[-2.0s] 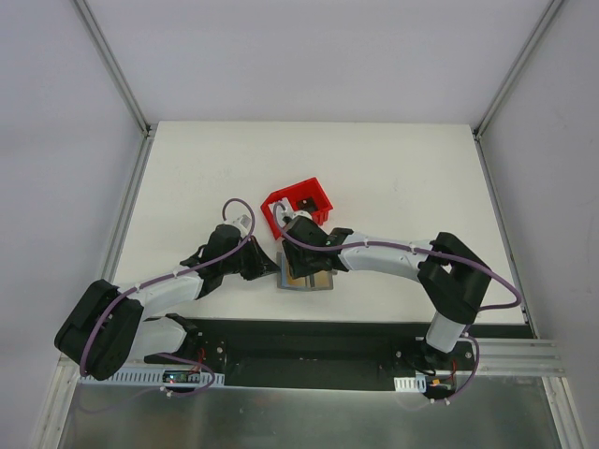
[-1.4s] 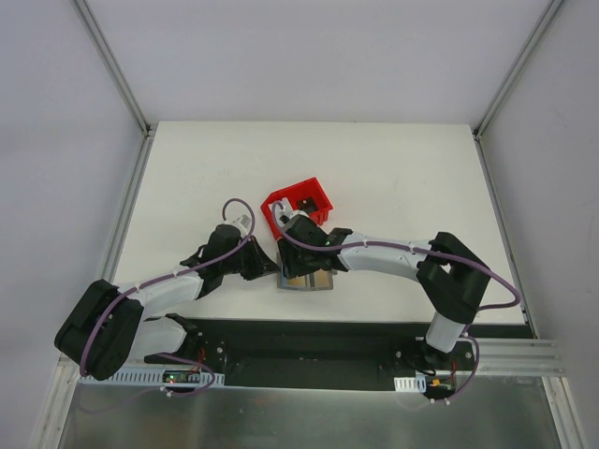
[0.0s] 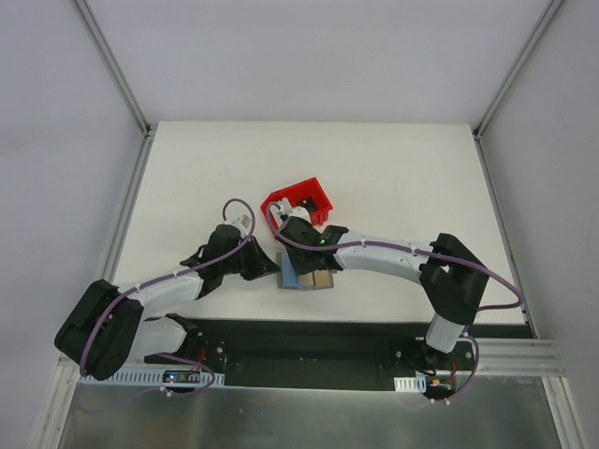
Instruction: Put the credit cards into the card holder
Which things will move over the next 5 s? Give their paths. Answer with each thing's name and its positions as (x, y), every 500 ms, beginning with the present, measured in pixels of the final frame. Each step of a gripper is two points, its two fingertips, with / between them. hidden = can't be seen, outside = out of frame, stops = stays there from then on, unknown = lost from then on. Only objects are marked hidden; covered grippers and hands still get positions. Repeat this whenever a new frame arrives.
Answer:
robot's right gripper: (299, 267)/(306, 264) (306, 264)/(312, 262) (316, 267)/(323, 265) (308, 272)/(313, 270) (300, 254)/(307, 252) (303, 201)/(326, 202) (307, 180)/(318, 192) (311, 183)/(338, 186) (305, 192)/(331, 190) (285, 197)/(305, 195) (284, 202)/(303, 200)

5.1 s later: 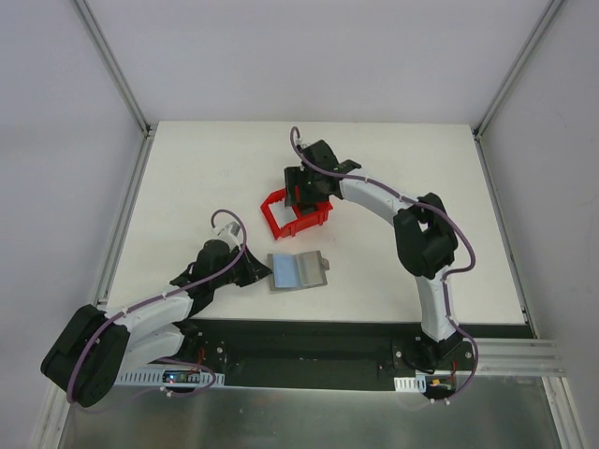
robot's right gripper: (288, 204)/(307, 202) (303, 208)/(323, 207) (292, 199)/(313, 197) (283, 210)/(305, 207) (278, 211)/(297, 209) (278, 209)/(299, 207) (279, 215)/(297, 212) (280, 210)/(291, 208) (284, 208)/(291, 207) (283, 208)/(301, 205) (283, 208)/(301, 205)

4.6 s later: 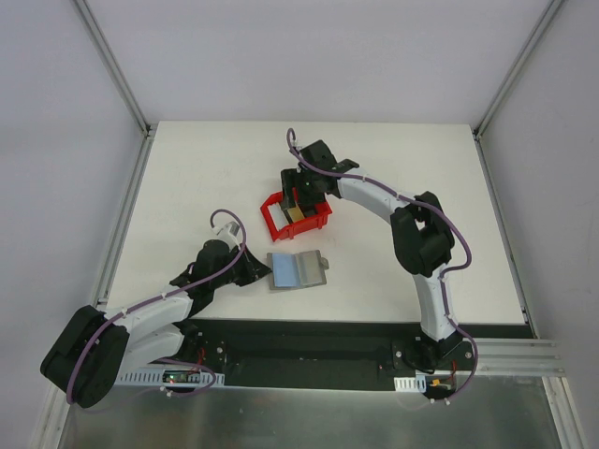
robot's right gripper: (283, 208)/(302, 205) (284, 207)/(300, 205) (286, 208)/(296, 207) (285, 208)/(298, 207) (280, 216)/(302, 210) (283, 213)/(299, 209) (285, 210)/(295, 207) (277, 218)/(300, 208) (273, 212)/(297, 200) (276, 217)/(294, 207) (278, 215)/(292, 208)

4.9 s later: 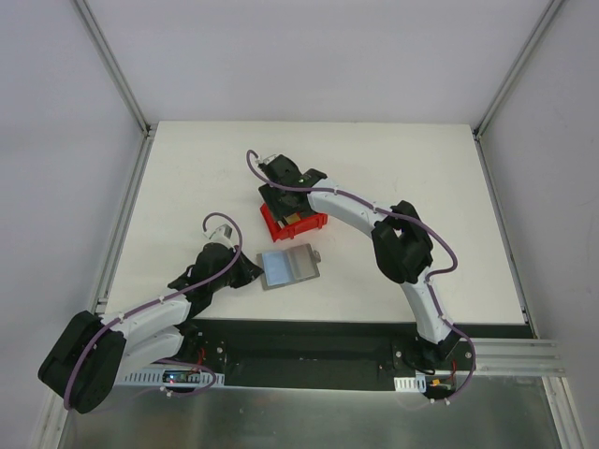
robot's right gripper: (278, 216)/(292, 208) (277, 216)/(292, 208) (275, 219)/(293, 209) (274, 218)/(289, 209) (271, 219)/(289, 208) (271, 221)/(288, 211) (274, 218)/(281, 214) (271, 221)/(278, 216) (268, 223)/(282, 213) (268, 220)/(284, 208) (273, 219)/(283, 212)

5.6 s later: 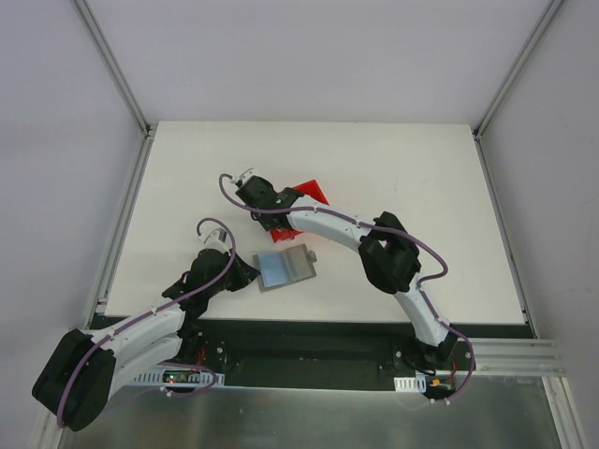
robot's right gripper: (273, 220)/(275, 218) (270, 221)/(274, 218) (276, 214)/(280, 212) (285, 214)/(288, 212) (287, 212)/(291, 210) (282, 216)/(300, 208) (275, 218)/(297, 208) (276, 221)/(296, 212) (280, 217)/(295, 212) (278, 218)/(292, 213) (280, 217)/(286, 215)

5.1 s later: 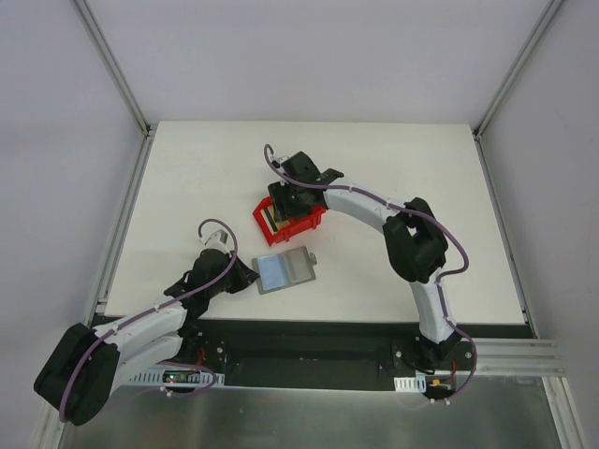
gold card with black stripe: (277, 218) (277, 218) (278, 217) (279, 215) (277, 214) (276, 213) (275, 213) (283, 215) (301, 238) (304, 269) (301, 268)
robot's right gripper: (276, 219)/(290, 214) (270, 218)/(290, 211) (269, 221)/(289, 215) (272, 218)/(283, 214) (275, 213)/(281, 211) (273, 211)/(274, 211) (272, 214)/(272, 214) (278, 209)/(278, 209) (299, 241)/(299, 241) (305, 267)/(305, 267) (300, 270)/(300, 270)

